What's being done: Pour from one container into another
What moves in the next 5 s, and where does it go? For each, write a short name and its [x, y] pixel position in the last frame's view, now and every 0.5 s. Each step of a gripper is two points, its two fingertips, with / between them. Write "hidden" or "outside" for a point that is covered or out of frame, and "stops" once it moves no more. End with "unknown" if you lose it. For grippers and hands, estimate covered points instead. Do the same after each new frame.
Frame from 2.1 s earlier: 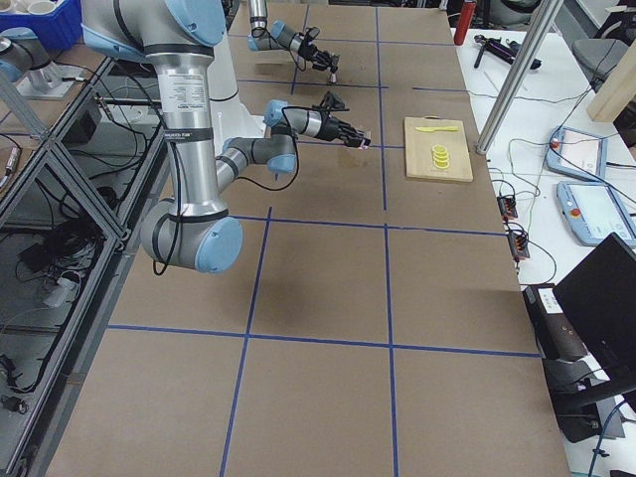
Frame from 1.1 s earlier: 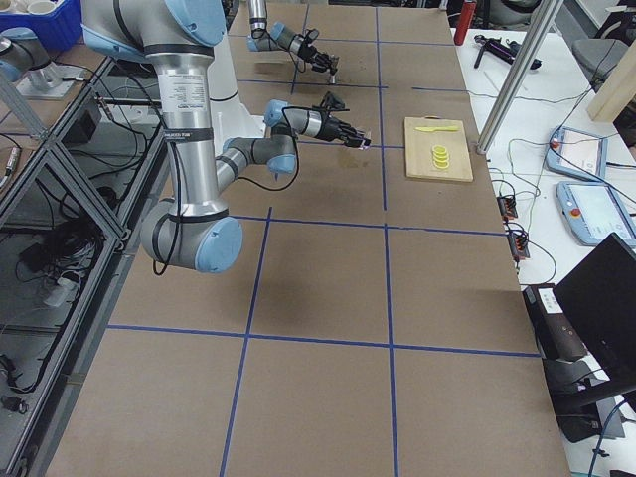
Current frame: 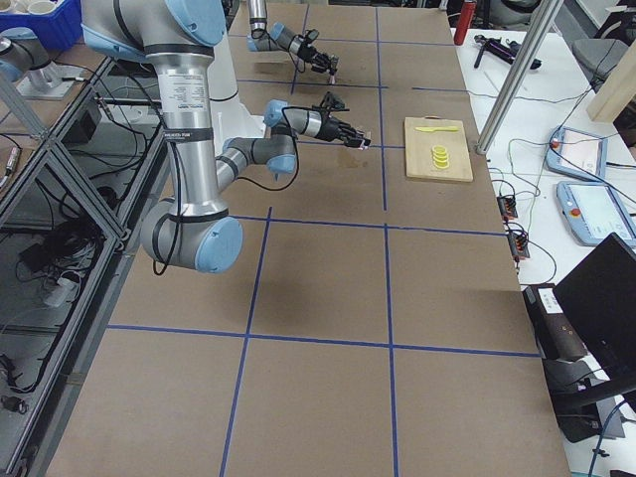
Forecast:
robot's left gripper: [334, 75]/[332, 77] [334, 73]/[330, 78] [335, 68]/[328, 77] [337, 60]/[330, 69] [337, 57]/[330, 64] [342, 56]/[333, 62] [354, 52]/[342, 59] [367, 43]/[355, 51] [377, 25]/[365, 33] outside/[369, 9] outside

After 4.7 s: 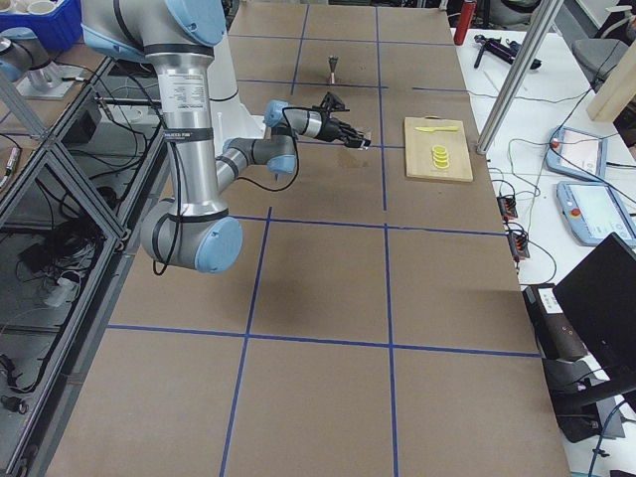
small clear glass cup: [365, 140] [364, 142] [363, 143] [361, 148] [356, 172] [347, 185] [339, 195] [333, 203] [328, 208] [322, 213] [321, 216]
robot's right gripper: [364, 138]/[370, 144] [364, 138]/[370, 144] [364, 137]/[370, 143] [361, 145]/[367, 152] [357, 169]/[362, 177] [349, 185]/[354, 193] [342, 193]/[345, 202] [335, 205]/[338, 215] [328, 209]/[331, 219] stops

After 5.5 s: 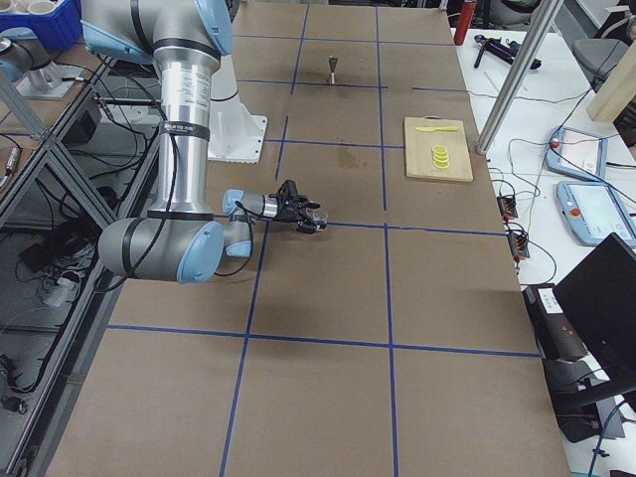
robot's right gripper: [321, 209]/[326, 226] [320, 206]/[326, 225] [320, 206]/[326, 225] [320, 208]/[326, 227] [321, 207]/[327, 225] [322, 206]/[329, 224] [327, 206]/[333, 224] [335, 198]/[343, 217] [355, 209]/[364, 229] [373, 226]/[382, 248] [377, 250]/[387, 276]

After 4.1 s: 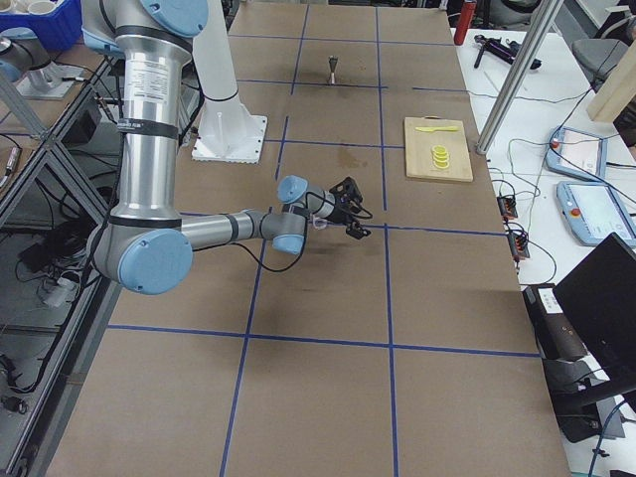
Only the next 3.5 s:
robot's right gripper: [360, 213]/[369, 233] [375, 230]/[383, 253] [376, 255]/[386, 282] [366, 278]/[371, 311] [356, 297]/[360, 332] [353, 305]/[355, 340] [352, 305]/[354, 341] [349, 307]/[351, 343]

